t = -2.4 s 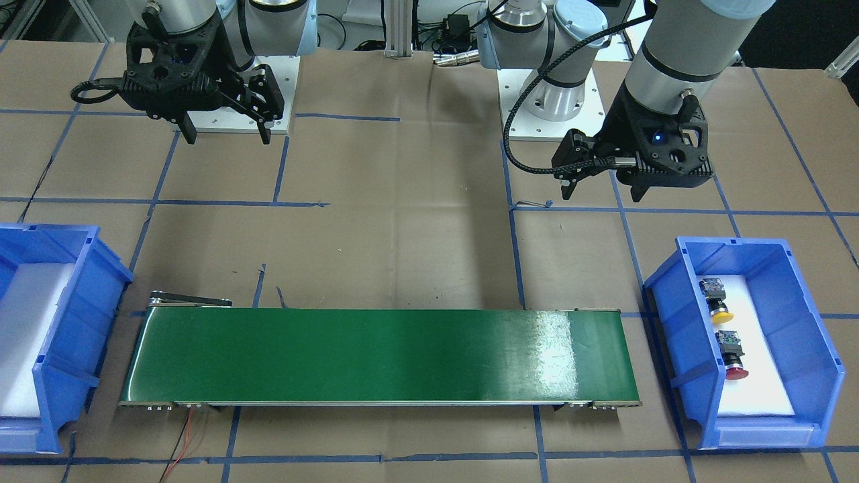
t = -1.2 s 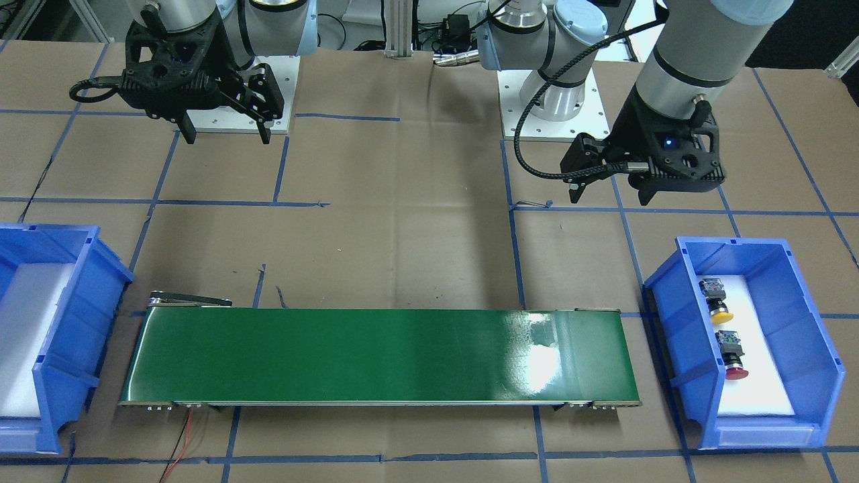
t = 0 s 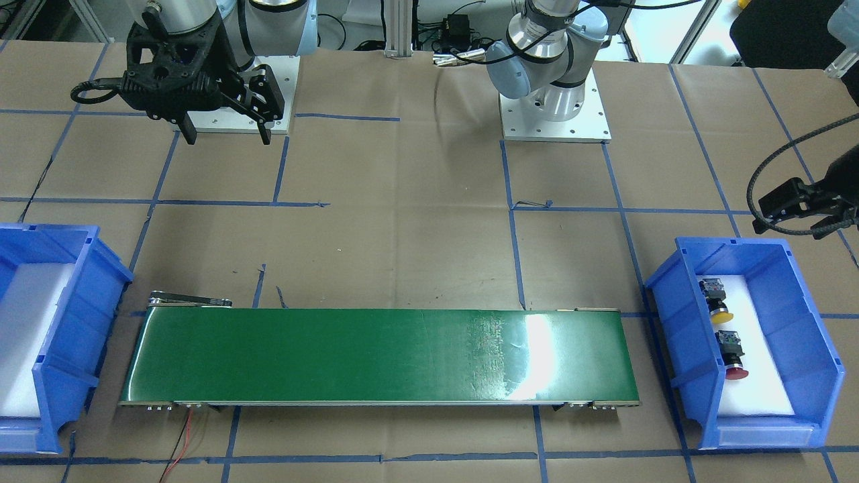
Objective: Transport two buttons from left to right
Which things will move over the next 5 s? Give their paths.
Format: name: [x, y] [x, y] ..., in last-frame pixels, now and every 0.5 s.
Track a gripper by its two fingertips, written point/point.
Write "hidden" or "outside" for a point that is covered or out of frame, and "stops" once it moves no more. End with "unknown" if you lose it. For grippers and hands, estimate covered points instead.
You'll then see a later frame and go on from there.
yellow push button: [717, 301] [717, 301] [717, 301] [717, 301] [717, 301] [718, 300] [731, 299] [728, 302] [699, 313] [670, 323] [623, 338]
robot's left gripper: [811, 236]/[757, 231] [798, 265]/[748, 263] [774, 282]/[727, 281] [749, 294]/[704, 293] [737, 298]/[693, 297] [728, 300]/[697, 300] [730, 299]/[711, 300] [787, 284]/[766, 284] [813, 287]/[788, 285] [714, 312]/[687, 311] [613, 333]/[587, 332]

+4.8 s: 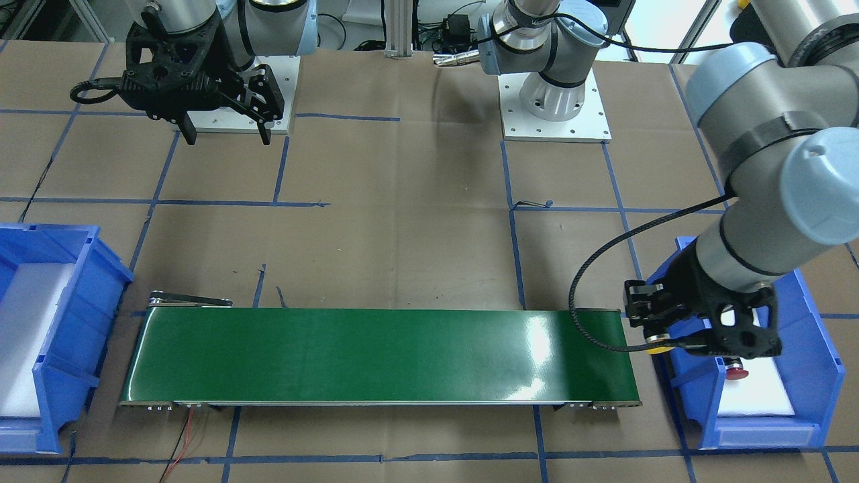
yellow push button: [655, 329] [591, 348] [559, 357] [553, 357] [539, 358] [524, 358] [510, 357] [495, 357] [481, 357] [466, 357] [452, 357]
robot's left gripper: [657, 321]/[630, 320] [587, 345]/[561, 344] [568, 352]/[544, 352] [567, 353]/[541, 353] [604, 350]/[545, 349] [650, 322]/[582, 318] [763, 328]/[695, 321] [838, 324]/[773, 314] [836, 344]/[776, 334] [797, 353]/[743, 344] [767, 355]/[716, 348]

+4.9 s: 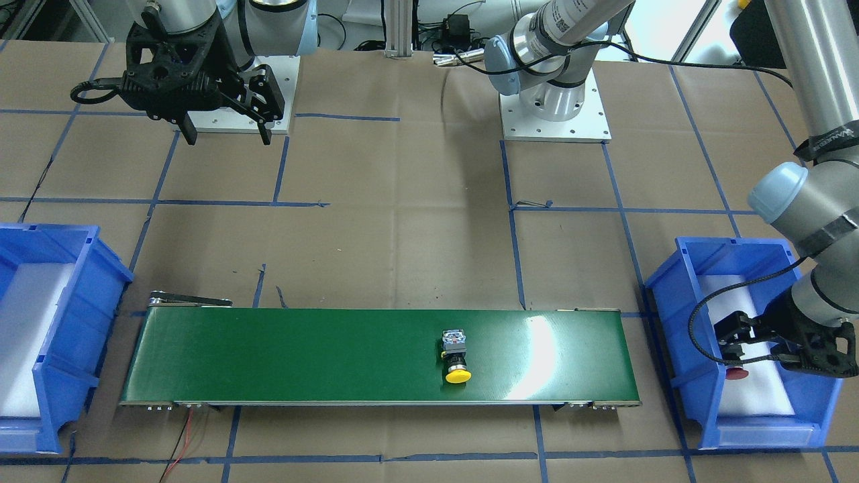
yellow push button: [455, 357] [440, 357] [426, 357] [413, 357] [400, 357] [387, 357] [369, 357] [353, 357] [338, 357] [324, 357] [309, 357]
red push button: [732, 356] [732, 356] [732, 356] [748, 346] [771, 332] [794, 318] [752, 311] [697, 316] [642, 328] [591, 338] [578, 343]
robot's left gripper: [771, 355]/[719, 348] [763, 358]/[712, 350] [758, 363]/[714, 356] [748, 365]/[730, 362] [776, 360]/[757, 357] [810, 319]/[789, 317] [771, 315]/[749, 314] [681, 321]/[660, 322] [623, 326]/[602, 327] [597, 346]/[577, 347] [582, 354]/[563, 355]
robot's right gripper: [266, 142]/[198, 142] [266, 142]/[198, 142] [266, 143]/[199, 143] [267, 143]/[199, 143] [268, 151]/[201, 151] [267, 158]/[200, 158] [265, 172]/[197, 172] [264, 192]/[195, 193] [242, 219]/[174, 216] [235, 231]/[166, 229] [243, 253]/[176, 251]

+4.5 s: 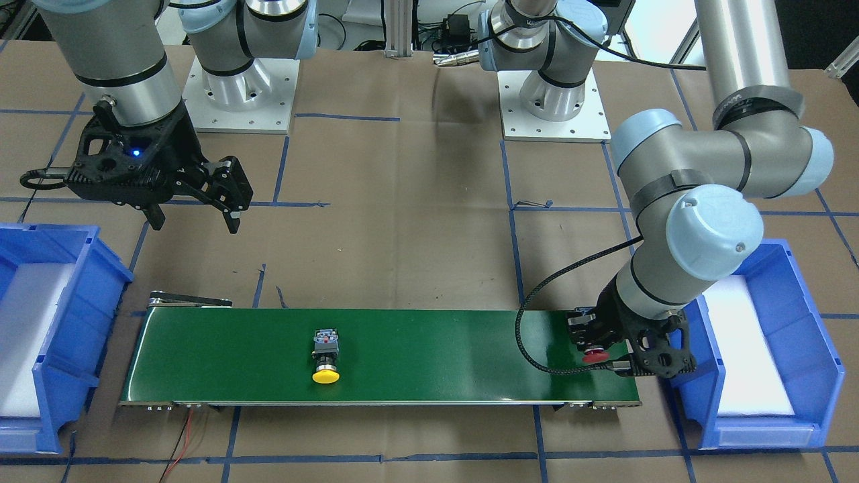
yellow push button: [325, 357] [310, 357] [295, 357] [280, 357] [267, 357] [256, 358] [246, 359] [236, 360] hidden hidden hidden
red push button: [592, 338] [579, 343] [566, 347] [552, 350] [538, 349] [524, 349] [512, 350] [499, 350] [486, 350] [473, 349] [460, 349]
robot's left gripper: [599, 344]/[579, 345] [582, 354]/[563, 355] [583, 354]/[560, 354] [610, 346]/[556, 349] [621, 294]/[563, 296] [627, 220]/[566, 220] [627, 200]/[565, 200] stops
robot's right gripper: [234, 230]/[166, 227] [243, 250]/[175, 248] [252, 292]/[187, 291] [266, 314]/[205, 313] [288, 323]/[232, 324] [274, 344]/[218, 344] [276, 352]/[225, 352] [243, 360]/[218, 360] [118, 351]/[89, 349] outside [19, 302]/outside

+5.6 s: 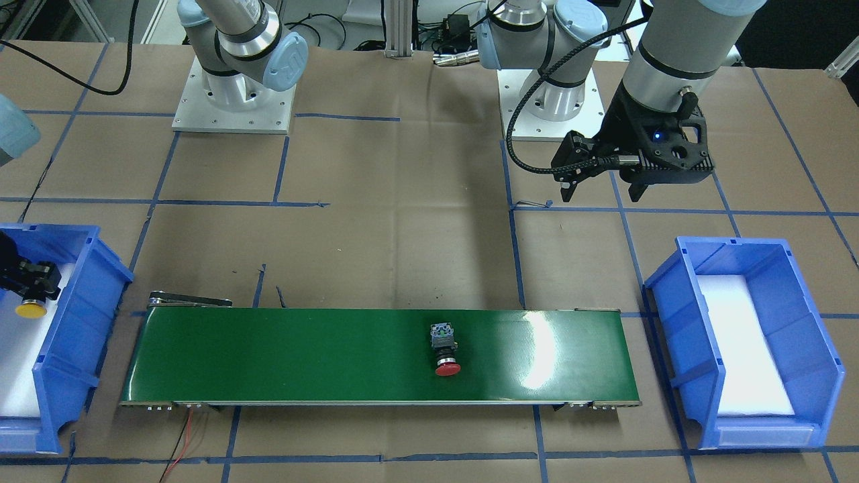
red push button: [444, 349] [433, 349] [422, 349] [410, 349] [396, 349] [381, 349] [367, 349] [353, 349] [339, 349] [325, 349] [311, 349]
robot's right gripper: [56, 296]/[33, 294] [65, 297]/[43, 295] [65, 298]/[16, 294] [25, 306]/outside [31, 308]/outside [147, 273]/[77, 266] [195, 251]/[128, 241] [197, 251]/[131, 241] [199, 252]/[133, 242] [215, 248]/[152, 240] [231, 262]/[169, 256]

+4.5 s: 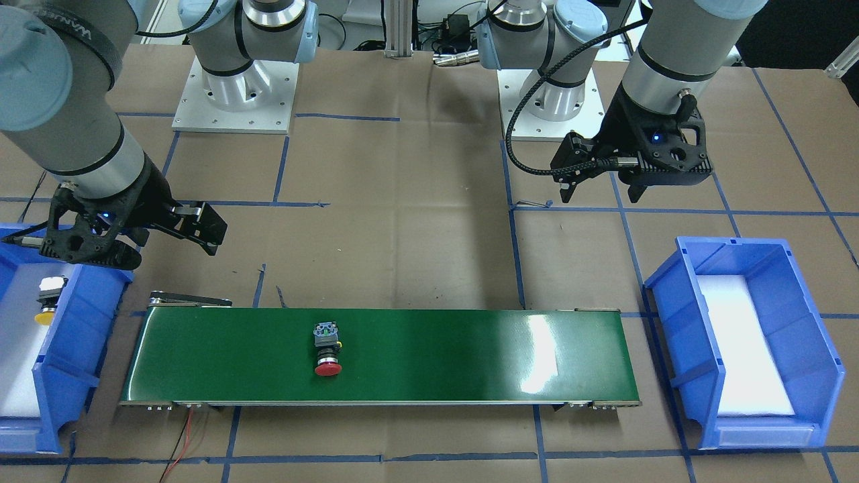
red push button: [326, 349] [312, 349] [298, 349] [284, 349] [270, 349] [256, 349] [243, 349] [216, 343] [174, 330] hidden hidden
robot's right gripper: [214, 249]/[150, 240] [230, 260]/[168, 254] [243, 299]/[180, 299] [259, 315]/[199, 317] [267, 328]/[211, 330] [270, 339]/[214, 342] [271, 349]/[219, 353] [239, 345]/[214, 346] [138, 326]/[109, 325] outside outside

